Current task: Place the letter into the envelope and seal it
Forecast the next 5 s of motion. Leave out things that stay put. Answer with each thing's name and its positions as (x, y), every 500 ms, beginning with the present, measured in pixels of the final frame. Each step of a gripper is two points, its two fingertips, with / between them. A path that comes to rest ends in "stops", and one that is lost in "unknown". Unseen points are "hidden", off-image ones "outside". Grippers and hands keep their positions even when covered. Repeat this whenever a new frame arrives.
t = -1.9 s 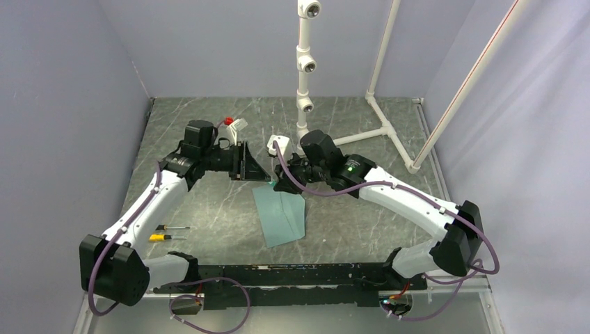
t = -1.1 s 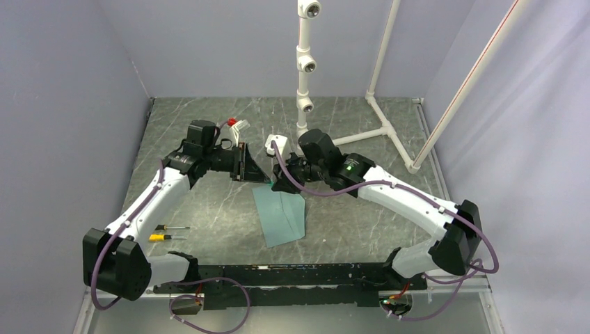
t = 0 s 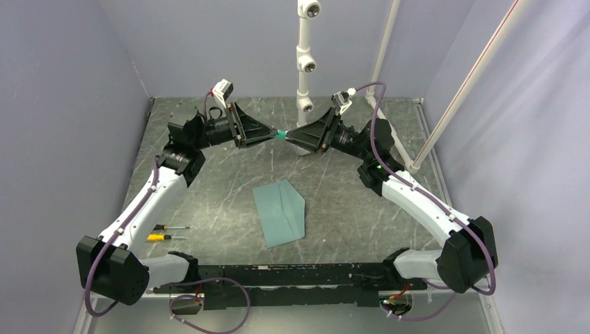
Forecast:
green and white glue stick: (279, 135) (279, 134) (275, 132) (255, 129) (251, 147) (248, 157) (247, 157) (256, 156) (276, 163) stops
small white glue cap: hidden hidden hidden (316, 116) hidden hidden (348, 187) stops
robot's left gripper: (276, 133)/(277, 131) (277, 132)/(277, 130) (275, 131)/(275, 129) (252, 128)/(252, 125) (247, 145)/(249, 143) (244, 156)/(246, 154) (242, 156)/(245, 154) (247, 152)/(250, 151) (275, 162)/(277, 161) (279, 161)/(281, 160) (280, 159)/(281, 159)
robot's right gripper: (286, 133)/(286, 137) (284, 133)/(284, 135) (285, 134)/(284, 135) (311, 122)/(311, 122) (337, 155)/(341, 156) (347, 188)/(351, 189) (343, 188)/(354, 189) (337, 162)/(352, 162) (295, 161)/(302, 148) (283, 170)/(287, 159) (281, 166)/(283, 161)

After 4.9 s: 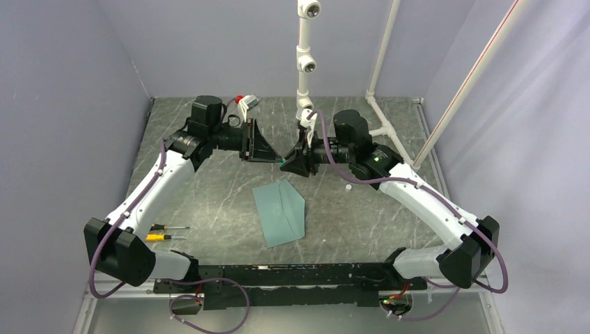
green and white glue stick: (281, 163) (275, 150) (269, 125) (267, 126) (262, 143) (261, 147) (258, 147) (254, 148) (258, 168) (261, 177) (262, 178)
robot's left gripper: (280, 160)/(281, 159) (274, 145)/(280, 146) (271, 124)/(274, 125) (272, 126)/(273, 126) (266, 143)/(268, 145) (265, 144)/(267, 146) (267, 146)/(268, 148) (259, 146)/(260, 150) (264, 172)/(264, 176) (266, 181)/(265, 185) (266, 181)/(265, 184)
robot's right gripper: (281, 167)/(283, 160) (275, 154)/(277, 150) (267, 135)/(269, 134) (264, 138)/(268, 136) (268, 131)/(275, 129) (256, 130)/(263, 129) (257, 137)/(261, 136) (255, 130)/(259, 132) (281, 166)/(285, 150) (271, 181)/(266, 161) (268, 188)/(261, 169)

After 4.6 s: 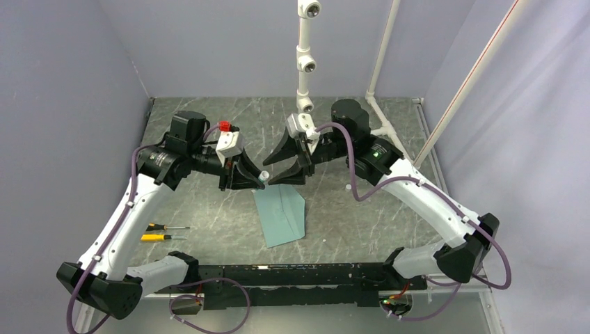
green and white glue stick: (262, 178) (262, 178) (260, 176) (254, 158) (256, 165) (258, 171) (259, 174) (257, 173) (252, 157) (256, 167) (259, 181)
robot's left gripper: (266, 181)/(265, 185) (266, 180)/(265, 184) (265, 179)/(264, 183) (256, 155)/(258, 159) (256, 164)/(257, 168) (262, 179)/(261, 183) (262, 177)/(262, 182) (262, 175)/(261, 179) (252, 147)/(254, 151) (261, 175)/(262, 180) (263, 187)/(262, 191)
robot's right gripper: (268, 182)/(263, 164) (268, 191)/(260, 170) (260, 174)/(260, 173) (258, 149)/(260, 148) (266, 155)/(281, 140) (265, 182)/(264, 163) (262, 180)/(261, 168) (259, 172)/(259, 170) (254, 144)/(256, 143) (269, 175)/(276, 151) (262, 191)/(259, 178)

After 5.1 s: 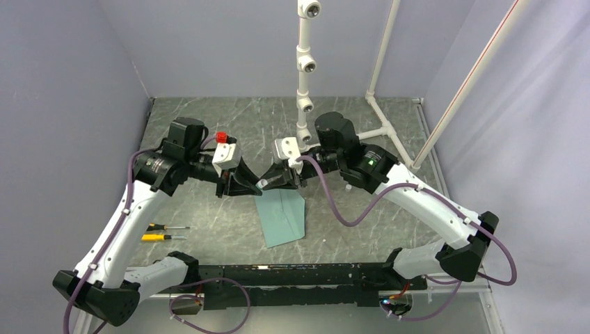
green and white glue stick: (260, 185) (259, 178) (256, 165) (258, 168) (263, 183) (261, 187) (258, 170) (256, 159) (262, 174) (262, 172) (259, 165)
robot's left gripper: (263, 186)/(262, 191) (263, 184)/(262, 188) (257, 156)/(258, 160) (263, 172)/(263, 176) (266, 187)/(265, 191) (265, 189)/(264, 192) (260, 171)/(261, 174) (260, 161)/(261, 165) (265, 180)/(264, 184) (264, 170)/(264, 174) (263, 162)/(264, 165)
robot's right gripper: (262, 187)/(261, 180) (261, 183)/(260, 177) (258, 153)/(261, 150) (265, 171)/(275, 150) (268, 196)/(264, 179) (266, 193)/(263, 182) (259, 166)/(259, 165) (256, 142)/(265, 139) (259, 163)/(271, 141) (255, 148)/(271, 135) (257, 156)/(264, 152)

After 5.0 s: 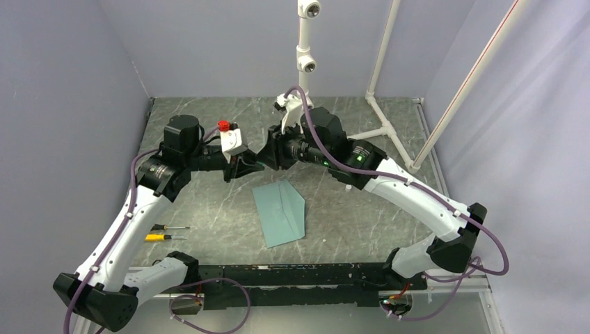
green and white glue stick: (259, 164) (254, 148) (253, 148) (253, 150) (257, 146) (263, 140) (266, 138) (265, 142) (268, 144) (271, 144) (271, 148)
robot's left gripper: (263, 161)/(264, 165) (255, 146)/(257, 150) (254, 151)/(256, 154) (254, 151)/(256, 155) (246, 142)/(259, 161) (255, 141)/(267, 155) (264, 144)/(270, 152) (265, 152)/(266, 153) (268, 150)/(270, 152) stops
robot's right gripper: (258, 155)/(263, 152) (256, 139)/(258, 139) (252, 145)/(261, 146) (252, 149)/(257, 150) (258, 139)/(263, 139) (273, 134)/(275, 134) (273, 133)/(275, 133) (271, 137)/(273, 137) (267, 134)/(275, 137) (267, 138)/(272, 139) (266, 143)/(269, 144)

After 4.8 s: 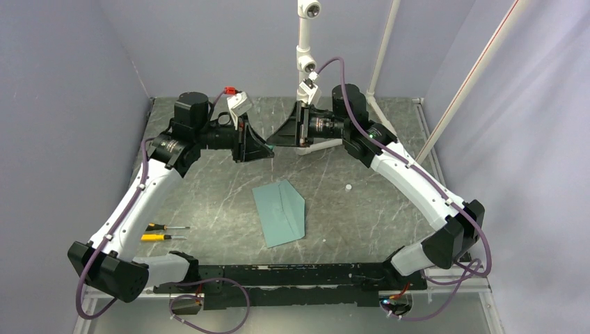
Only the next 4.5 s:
green and white glue stick: (271, 147) (270, 150) (279, 147) (281, 184) hidden hidden hidden hidden hidden hidden
robot's left gripper: (273, 150)/(274, 153) (271, 154)/(272, 157) (257, 151)/(265, 171) (258, 184)/(264, 184) (270, 197)/(270, 197) (267, 202)/(267, 202) stops
robot's right gripper: (267, 141)/(271, 142) (265, 146)/(268, 146) (279, 142)/(283, 142) (282, 178)/(287, 176) (279, 200)/(283, 198) (275, 204)/(280, 201) (275, 210)/(280, 206) (274, 202)/(278, 199) (282, 214)/(286, 211) (279, 207)/(284, 204)

